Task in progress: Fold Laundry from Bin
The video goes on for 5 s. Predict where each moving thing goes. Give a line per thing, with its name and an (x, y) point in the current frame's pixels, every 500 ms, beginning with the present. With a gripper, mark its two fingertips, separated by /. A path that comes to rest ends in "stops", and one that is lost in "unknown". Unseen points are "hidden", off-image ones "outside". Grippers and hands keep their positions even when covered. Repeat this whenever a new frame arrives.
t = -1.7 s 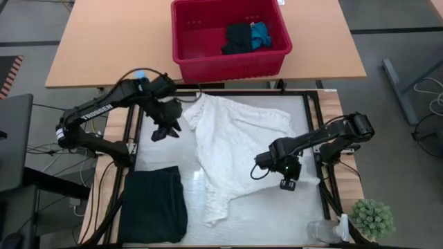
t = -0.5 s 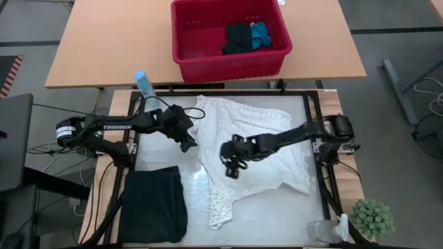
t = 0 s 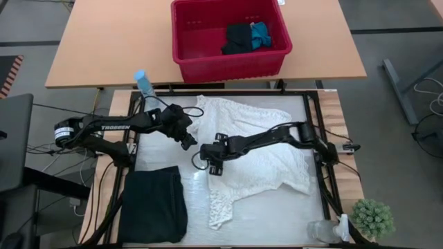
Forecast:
white lace shirt: (242, 151) (246, 149) (248, 148) (248, 148) (248, 148) (249, 148) (250, 147) stops
robot's left gripper: (195, 139)/(198, 142) (196, 140)/(198, 144) (200, 138)/(203, 141) (200, 131)/(202, 138) (208, 129)/(208, 138) (211, 130)/(211, 131) (209, 115)/(209, 116) (196, 121)/(195, 127) (203, 144)/(205, 149) (208, 156)/(211, 158) (218, 162)/(223, 164)
robot's right gripper: (212, 159)/(213, 151) (222, 143)/(222, 143) (241, 138)/(242, 138) (233, 143)/(236, 134) (229, 147)/(232, 137) (230, 152)/(233, 142) (222, 156)/(223, 145) (231, 161)/(234, 151) (260, 159)/(264, 150) (249, 149)/(255, 140) (245, 148)/(251, 139)

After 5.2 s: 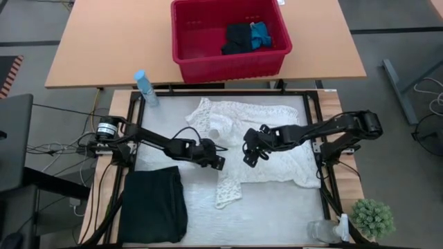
white lace shirt: (253, 145) (253, 145) (253, 146) (248, 148) (244, 149) (244, 150) (246, 147) (246, 147) (246, 147) (246, 146) (243, 144)
robot's left gripper: (217, 160)/(222, 162) (219, 159)/(223, 160) (220, 163)/(220, 163) (210, 154)/(210, 154) (191, 182)/(193, 183) (183, 145)/(186, 146) (187, 135)/(190, 136) (191, 136)/(198, 137) (192, 134)/(194, 134) (193, 121)/(193, 121) (181, 85)/(181, 85)
robot's right gripper: (244, 151)/(249, 142) (242, 155)/(247, 145) (244, 158)/(249, 149) (252, 152)/(257, 143) (259, 162)/(265, 153) (270, 160)/(278, 153) (272, 155)/(281, 150) (269, 155)/(278, 149) stops

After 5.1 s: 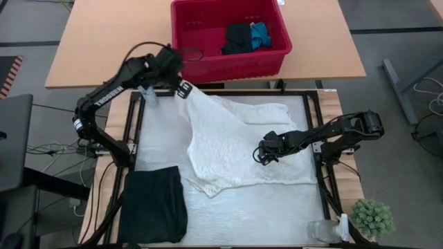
white lace shirt: (243, 143) (243, 144) (243, 144) (243, 144) (243, 144) (243, 144) (242, 144) (240, 145) (235, 146) stops
robot's left gripper: (180, 80)/(180, 80) (175, 86)/(177, 89) (181, 116)/(184, 118) (185, 155)/(190, 153) (183, 158)/(190, 155) (188, 157)/(195, 152) (194, 147)/(194, 147) (185, 152)/(185, 152) (175, 162)/(175, 162) (174, 164)/(175, 164) (169, 168)/(172, 167)
robot's right gripper: (267, 154)/(275, 149) (267, 155)/(275, 149) (267, 155)/(275, 150) (266, 156)/(273, 149) (265, 156)/(272, 149) (263, 155)/(271, 149) (263, 156)/(271, 149) (264, 158)/(271, 152) (264, 158)/(271, 152) (264, 159)/(271, 152) (260, 160)/(267, 153)

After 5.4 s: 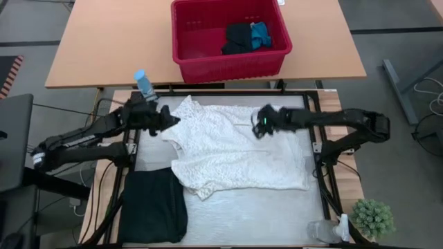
white lace shirt: (234, 147) (234, 147) (234, 147) (236, 146) (242, 142) stops
robot's left gripper: (179, 121)/(181, 119) (190, 109)/(191, 108) (189, 108)/(190, 106) (185, 101)/(188, 99) (189, 103)/(192, 102) (195, 107)/(198, 107) (203, 107)/(206, 107) (192, 113)/(194, 115) (187, 116)/(189, 119) (189, 114)/(191, 117) (191, 119)/(192, 123)
robot's right gripper: (258, 124)/(267, 118) (262, 106)/(267, 98) (265, 113)/(266, 105) (271, 102)/(271, 101) (275, 90)/(277, 88) (265, 79)/(270, 72) (241, 136)/(239, 128) (222, 169)/(220, 159) (217, 189)/(214, 179) (214, 192)/(212, 182) (219, 192)/(217, 185)

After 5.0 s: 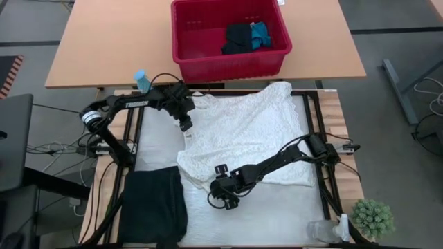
robot's left gripper: (191, 119)/(192, 123) (189, 118)/(191, 121) (187, 122)/(189, 126) (187, 122)/(188, 126) (187, 122)/(188, 126) (175, 109)/(176, 114) (177, 134)/(177, 138) stops
robot's right gripper: (219, 192)/(217, 185) (218, 192)/(217, 191) (223, 197)/(223, 196) (238, 212)/(238, 210) (240, 223)/(239, 221) (215, 211)/(215, 209) (202, 215)/(201, 206) (201, 215)/(201, 207) (200, 208)/(201, 200) (204, 204)/(204, 197) (204, 200)/(204, 199)

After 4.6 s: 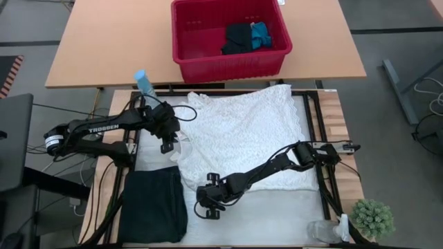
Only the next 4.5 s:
robot's left gripper: (178, 137)/(179, 141) (178, 137)/(178, 141) (178, 136)/(178, 141) (181, 142)/(181, 146) (181, 157)/(181, 161) (189, 153)/(189, 160) (188, 167)/(188, 173) (185, 166)/(185, 166) (176, 163)/(176, 163) (174, 159)/(174, 159)
robot's right gripper: (204, 203)/(204, 196) (204, 200)/(204, 199) (196, 215)/(196, 215) (210, 229)/(210, 228) (208, 224)/(208, 223) (208, 223)/(208, 222) (208, 223)/(208, 222) (210, 223)/(210, 222) (211, 223)/(211, 222) (232, 198)/(232, 197)

